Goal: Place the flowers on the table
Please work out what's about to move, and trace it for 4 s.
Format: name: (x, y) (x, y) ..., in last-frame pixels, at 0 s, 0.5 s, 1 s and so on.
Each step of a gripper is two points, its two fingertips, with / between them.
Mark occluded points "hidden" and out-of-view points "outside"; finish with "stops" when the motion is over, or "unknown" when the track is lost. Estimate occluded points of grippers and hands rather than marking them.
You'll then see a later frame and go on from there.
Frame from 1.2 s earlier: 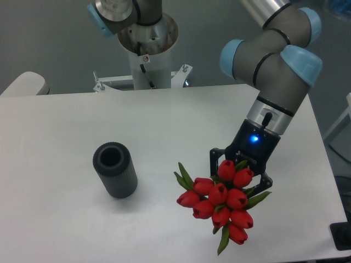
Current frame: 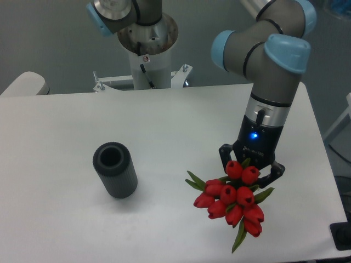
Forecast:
red tulip bouquet: (235, 198) (230, 191) (224, 184) (220, 181) (218, 183) stops
gripper: (246, 199)/(234, 194) (246, 188)/(236, 183) (237, 175)/(229, 170) (229, 175)/(221, 169) (223, 175)/(215, 169) (233, 184)/(215, 170) (263, 200)/(234, 183) (270, 218)/(237, 199) (284, 230)/(248, 210)

